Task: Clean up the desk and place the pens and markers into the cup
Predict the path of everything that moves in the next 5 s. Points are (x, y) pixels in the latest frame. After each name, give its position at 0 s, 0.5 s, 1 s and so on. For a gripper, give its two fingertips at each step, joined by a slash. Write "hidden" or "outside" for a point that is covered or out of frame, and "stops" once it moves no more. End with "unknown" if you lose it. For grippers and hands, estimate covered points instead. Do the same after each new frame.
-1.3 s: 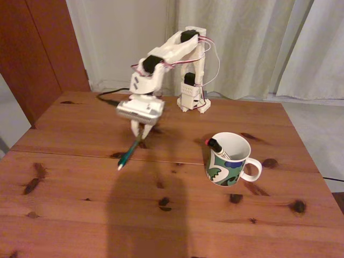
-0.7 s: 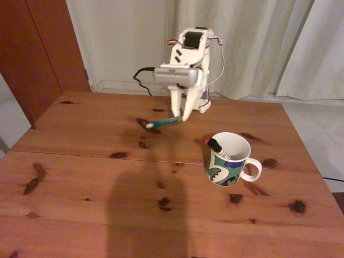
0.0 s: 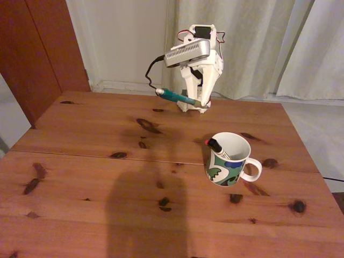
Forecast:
teal pen: (181, 98) (203, 116) (214, 126) (219, 130) (221, 134) (220, 135) (238, 145) (243, 148) stops
gripper: (202, 109)/(199, 110) (213, 128)/(211, 129) (227, 130)/(224, 130) (228, 135)/(226, 135) (226, 143)/(224, 143) (225, 143)/(223, 143) (224, 144)/(216, 145) (219, 138)/(216, 138) (208, 122)/(208, 122) (201, 123)/(201, 123) (201, 123)/(201, 123)

